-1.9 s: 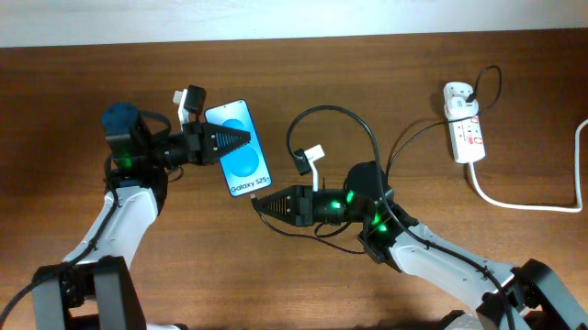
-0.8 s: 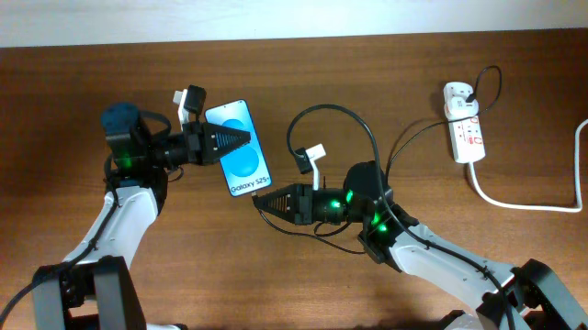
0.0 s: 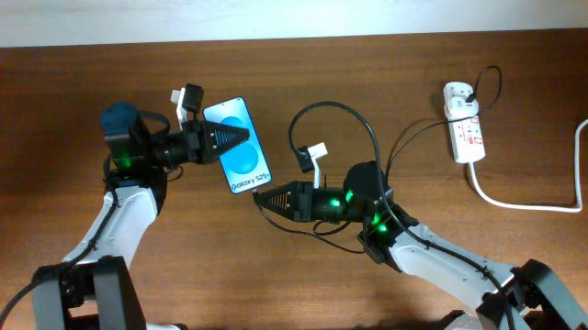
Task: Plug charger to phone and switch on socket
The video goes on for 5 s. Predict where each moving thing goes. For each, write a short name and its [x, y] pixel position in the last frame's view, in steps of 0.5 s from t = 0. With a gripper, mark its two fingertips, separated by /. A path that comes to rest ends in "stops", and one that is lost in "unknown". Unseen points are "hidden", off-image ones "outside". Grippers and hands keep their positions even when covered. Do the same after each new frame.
black charger cable plug: [256, 196] [254, 202] [254, 201] [254, 200] [254, 200] [254, 200] [254, 199] [254, 198] [256, 204] [314, 237] [309, 241]
robot's right gripper: [257, 198]/[257, 198] [255, 206]/[255, 206] [256, 205]/[256, 205] [255, 205]/[256, 205] [255, 205]/[256, 205] [255, 203]/[255, 203] [255, 204]/[255, 204] [255, 200]/[255, 200] [257, 207]/[257, 207] [312, 236]/[313, 236] [307, 231]/[334, 228]

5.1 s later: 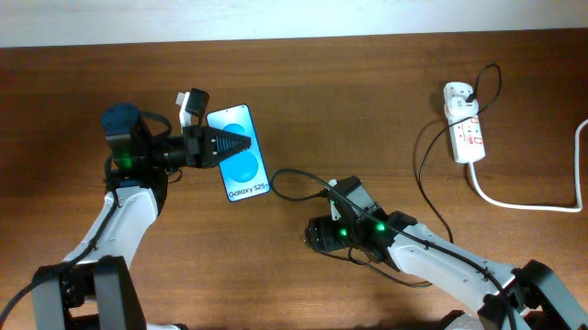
blue Galaxy smartphone: [238, 152] [226, 148] [202, 143] [202, 144] [203, 145] [212, 148] [231, 152] [237, 155] [242, 157] stops
black charger cable plug: [308, 242] [308, 245] hidden hidden [259, 251] [305, 266] [340, 275] [328, 268] [313, 260] [287, 242] [277, 241]
robot's left gripper: [250, 142]/[250, 142] [249, 139]/[249, 138] [213, 131]/[213, 131] [213, 132]/[213, 132] [213, 132]/[213, 132] [217, 135]/[217, 134] [241, 141]/[241, 141] [242, 142]/[242, 141] [253, 146]/[253, 145] stops
robot's right gripper: [307, 233]/[334, 227] [314, 264]/[332, 245] [312, 251]/[321, 242] [302, 256]/[302, 256] [242, 252]/[243, 252] [323, 296]/[323, 295] [344, 283]/[345, 283] [319, 272]/[319, 272] [317, 269]/[317, 268] [283, 251]/[283, 251] [278, 249]/[278, 249]

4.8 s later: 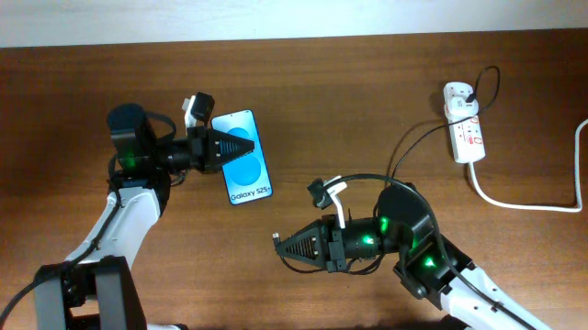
black charger cable plug: [277, 242] [276, 240] [267, 230] [260, 218] [258, 212] [257, 211] [255, 211] [254, 210] stops
robot's right gripper: [279, 250]/[279, 249] [278, 249]/[278, 248] [266, 233]/[266, 233] [261, 225]/[261, 224] [259, 218]/[259, 217] [257, 217]/[258, 217] [255, 219]/[255, 219] [253, 216]/[254, 216] [253, 217]/[253, 217] [256, 213]/[256, 213] [256, 213]/[256, 213]

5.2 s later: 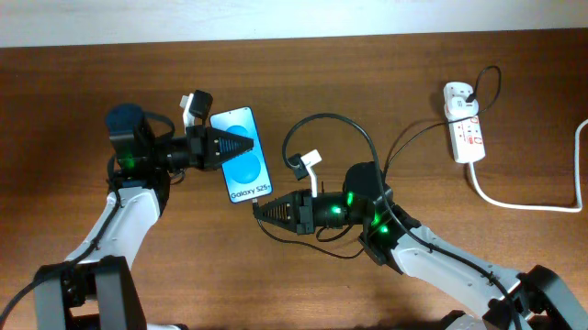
blue Galaxy smartphone: [241, 155] [241, 154] [241, 153] [248, 157] [249, 157] [248, 159] [253, 161] stops
black charger cable plug: [255, 206] [255, 206] [254, 205] [258, 209] [265, 210] [262, 221] [261, 217] [262, 217] [265, 213] stops
robot's left gripper: [253, 144]/[253, 143] [253, 143]/[253, 143] [253, 143]/[253, 142] [262, 147]/[262, 146] [262, 147]/[262, 146] [259, 148]/[259, 148] [266, 151]/[266, 150] stops
robot's right gripper: [256, 213]/[256, 213] [256, 212]/[256, 212] [254, 213]/[254, 213] [259, 217]/[259, 217] [261, 226]/[261, 226] [262, 227]/[262, 227] [261, 223]/[261, 223] [264, 221]/[264, 221] [265, 221]/[265, 220] [265, 217]/[265, 217] [267, 215]/[267, 215]

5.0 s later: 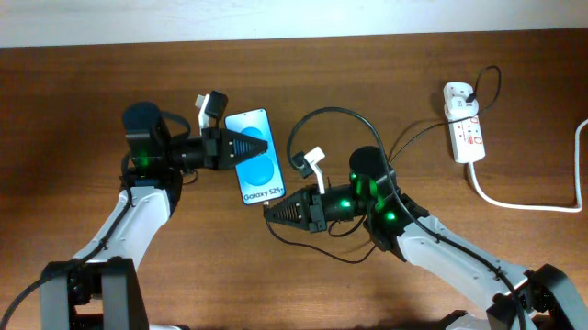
blue Galaxy smartphone: [254, 157] [263, 156] [266, 159] [267, 163] [287, 189] [253, 184] [182, 158] [159, 154] [147, 155] [135, 156] [176, 154]
black charger cable plug: [266, 209] [273, 210] [275, 212] [277, 215] [272, 197] hidden hidden hidden hidden [270, 245] [252, 228]
robot's left gripper: [267, 146]/[267, 146] [276, 147]/[276, 147] [280, 150]/[280, 150] [281, 155]/[281, 155] [287, 161]/[287, 161] [203, 142]/[203, 141] [185, 140]/[185, 140] [130, 145]/[129, 145] [130, 145]/[129, 145] [142, 143]/[142, 143] [199, 142]/[199, 141]
robot's right gripper: [267, 215]/[267, 215] [269, 214]/[269, 214] [276, 217]/[276, 217] [277, 221]/[277, 221] [275, 213]/[275, 213] [268, 207]/[268, 207] [281, 240]/[312, 211] [264, 262]/[279, 235] [263, 250]/[266, 244] [274, 253]/[275, 253] [273, 264]/[273, 264]

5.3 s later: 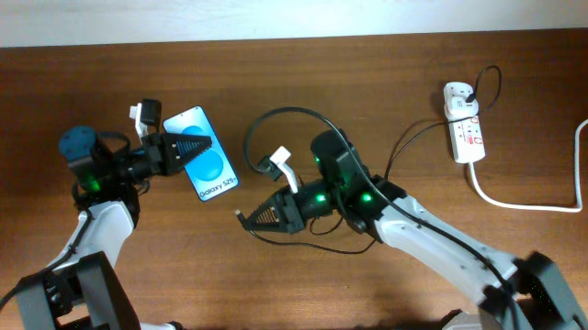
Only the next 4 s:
black charger cable plug: [241, 217] [235, 211] [228, 206] [222, 200] [223, 195] [224, 195] [225, 199] [226, 199] [232, 195]
robot's right gripper: [244, 226]/[245, 226] [229, 209]/[229, 208] [228, 207]/[229, 207] [224, 207]/[224, 207] [225, 203]/[225, 203] [227, 205]/[228, 205] [228, 208]/[228, 208] [228, 207]/[228, 207] [232, 201]/[232, 201]

